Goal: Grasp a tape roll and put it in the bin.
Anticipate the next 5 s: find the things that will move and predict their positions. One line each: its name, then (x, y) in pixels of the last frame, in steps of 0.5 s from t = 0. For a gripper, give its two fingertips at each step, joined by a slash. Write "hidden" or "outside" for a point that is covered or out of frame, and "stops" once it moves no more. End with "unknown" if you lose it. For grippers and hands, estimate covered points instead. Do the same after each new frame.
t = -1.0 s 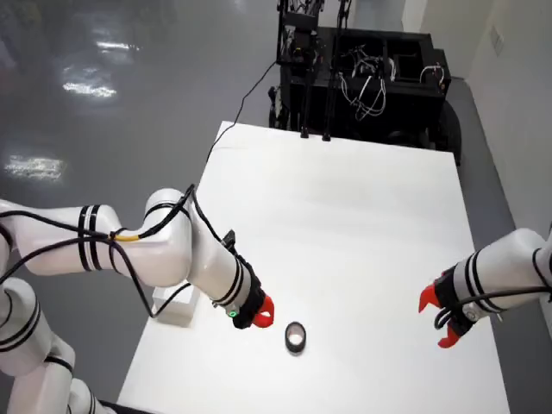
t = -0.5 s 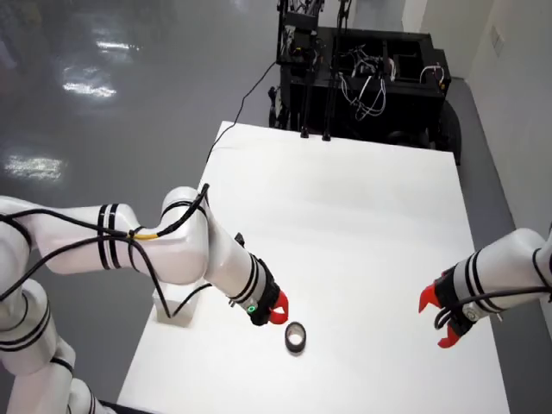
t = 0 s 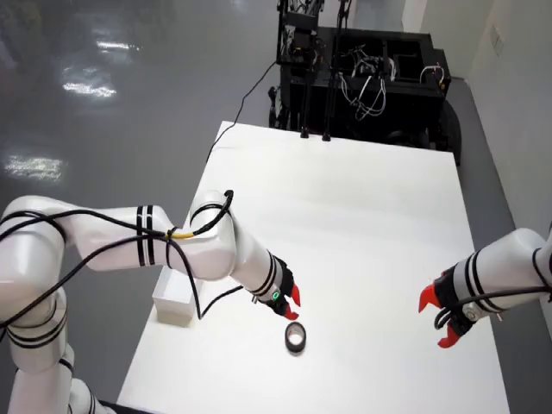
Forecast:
black tape roll: (295, 337) (295, 337) (295, 337) (295, 337) (295, 337) (295, 337) (295, 337) (296, 337) (298, 335) (301, 333) (304, 319)
gripper: (294, 298)/(288, 313) (295, 276)/(291, 310) (300, 284)/(297, 316) (301, 288)/(297, 319) (305, 296)/(299, 326) (307, 304)/(300, 335) (306, 309)/(299, 339) (307, 311)/(301, 337) (304, 324)/(304, 325) (306, 327)/(306, 327) (310, 311)/(309, 312)

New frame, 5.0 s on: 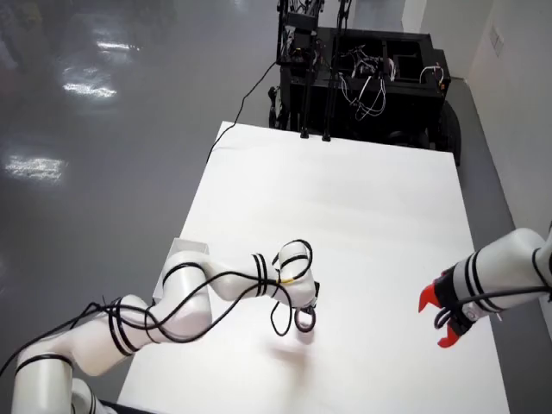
black tape roll: (304, 319) (288, 289) (245, 252) (194, 239) (176, 249) (175, 261) (180, 266) (181, 272) (181, 278) stops
gripper: (310, 311)/(309, 312) (292, 280)/(292, 280) (247, 242)/(246, 243) (194, 228)/(194, 229) (179, 241)/(179, 242) (178, 251)/(178, 251) (184, 256)/(185, 259) (185, 260)/(185, 262) (200, 252)/(200, 252) (245, 274)/(245, 275) (279, 368)/(278, 368)

